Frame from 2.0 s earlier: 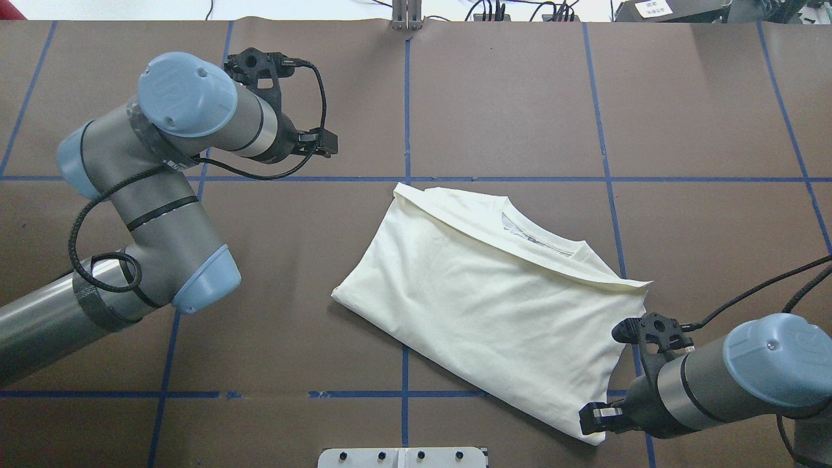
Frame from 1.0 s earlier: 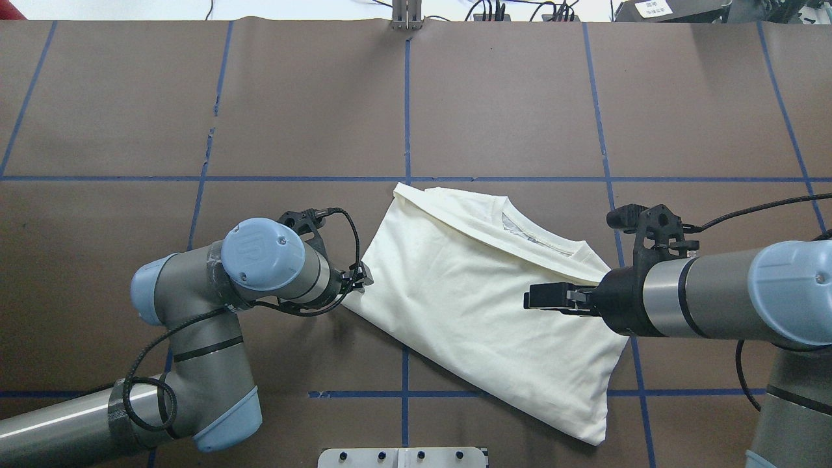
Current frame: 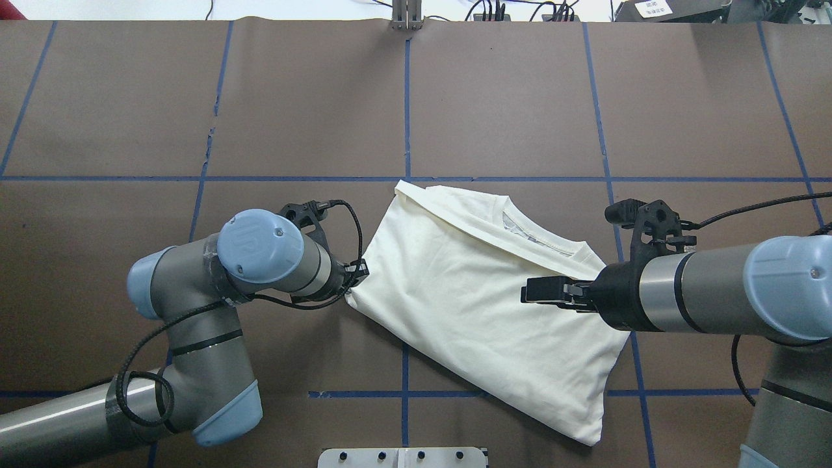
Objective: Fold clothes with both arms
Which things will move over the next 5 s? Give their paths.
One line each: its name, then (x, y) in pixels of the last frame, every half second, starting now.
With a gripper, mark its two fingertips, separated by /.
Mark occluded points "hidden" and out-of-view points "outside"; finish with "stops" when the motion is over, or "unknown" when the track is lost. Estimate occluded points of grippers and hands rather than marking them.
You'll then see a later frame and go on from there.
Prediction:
cream white T-shirt: (493, 303) (454, 265) (415, 226) (409, 216) stops
robot's left gripper: (342, 287)/(345, 286) (311, 195)/(313, 194) (334, 110)/(336, 110) (342, 96)/(354, 95) (324, 95)/(368, 94) (302, 117)/(348, 117) (285, 126)/(332, 127) (285, 127)/(331, 128) stops
robot's right gripper: (524, 295)/(574, 304) (527, 288)/(578, 297) (531, 280)/(581, 290) (532, 274)/(582, 285) (523, 263)/(572, 273) (502, 259)/(551, 267) (467, 276)/(517, 277) (465, 297)/(514, 293) (469, 304)/(517, 300) (477, 303)/(525, 298) (515, 293)/(563, 287)

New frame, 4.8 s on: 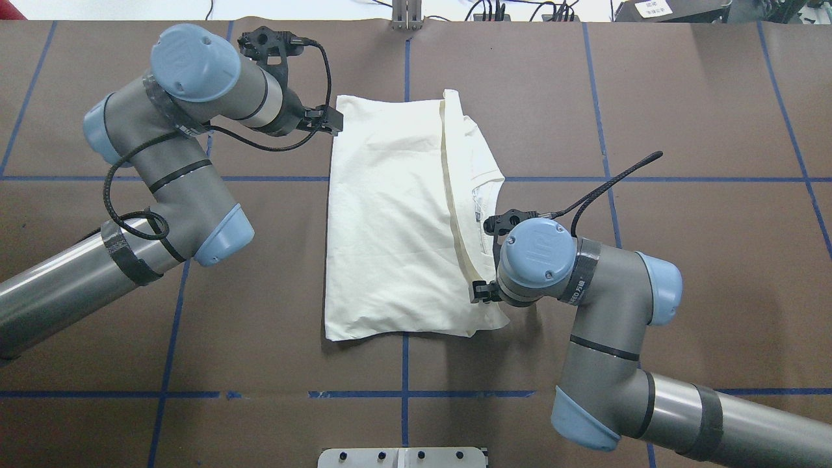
robot's left gripper: (288, 129)/(334, 130) (292, 130)/(338, 130) (293, 132)/(340, 133) (294, 133)/(341, 134) (295, 133)/(341, 134) (297, 132)/(343, 132) (298, 131)/(344, 131) (305, 169)/(351, 164) (304, 268)/(350, 252) (319, 336)/(363, 312) (318, 335)/(354, 315)
robot's right gripper: (489, 299)/(537, 293) (543, 280)/(592, 273) (509, 225)/(558, 220) (475, 180)/(522, 178) (463, 186)/(509, 183) (477, 207)/(522, 205) (497, 203)/(542, 201) (489, 187)/(537, 186) (483, 213)/(535, 219) (472, 231)/(524, 238) (470, 233)/(522, 241)

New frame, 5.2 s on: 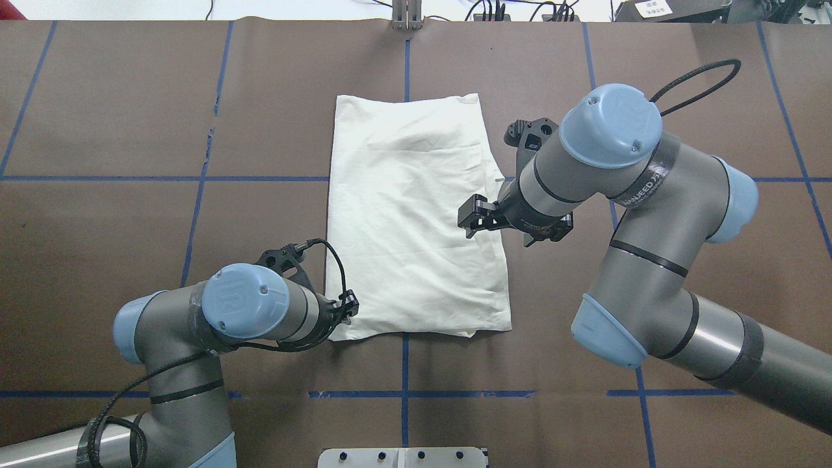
cream white T-shirt: (415, 218) (415, 218) (416, 217) (416, 216) (416, 216) (416, 216) (416, 216) (415, 215) (414, 213) (419, 247) (421, 241)
robot's left gripper: (324, 330)/(347, 318) (335, 321)/(336, 320) (334, 311)/(335, 310) (334, 303)/(336, 303) (336, 303)/(337, 302) (336, 302)/(337, 301) (336, 302)/(337, 301) (338, 301)/(339, 300) (341, 300)/(343, 299) (343, 335)/(344, 335) (350, 354)/(351, 353)
robot's right gripper: (470, 234)/(522, 242) (467, 243)/(519, 250) (452, 274)/(502, 288) (451, 293)/(496, 318) (459, 298)/(501, 325) (461, 306)/(504, 332) (467, 311)/(495, 328) (476, 314)/(481, 317) (473, 303)/(475, 305) (483, 341)/(485, 342) (485, 336)/(488, 337)

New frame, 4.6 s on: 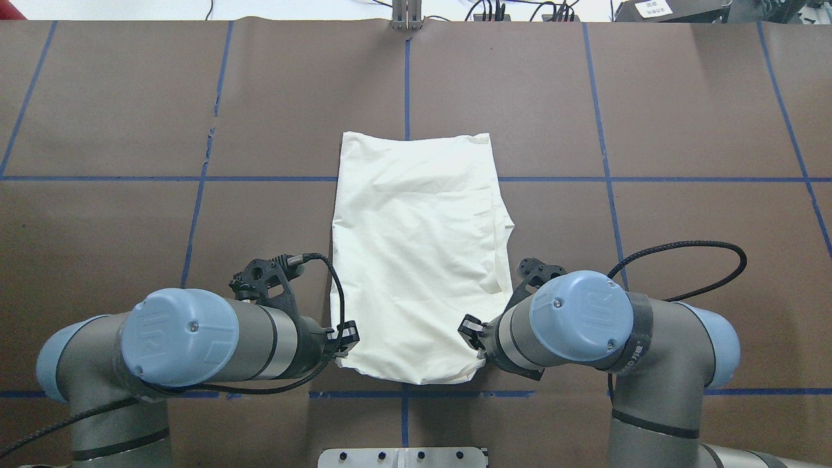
cream white T-shirt: (421, 257) (421, 235) (424, 215) (430, 197) (429, 184) (425, 173) stops
robot's left gripper: (342, 348)/(344, 347) (354, 336)/(355, 335) (370, 214)/(371, 213) (355, 167)/(357, 166) (353, 151)/(354, 150) (348, 136)/(349, 135) (303, 106)/(332, 91) (298, 116)/(337, 96) (252, 111)/(290, 94) (45, 25)/(96, 32) outside
robot's right gripper: (483, 353)/(485, 354) (489, 315)/(492, 316) (490, 215)/(492, 217) (484, 161)/(486, 162) (475, 137)/(477, 139) (471, 119)/(473, 121) (473, 88)/(506, 113) (477, 75)/(517, 101) (585, 64)/(633, 75) (769, 88)/(823, 84) outside

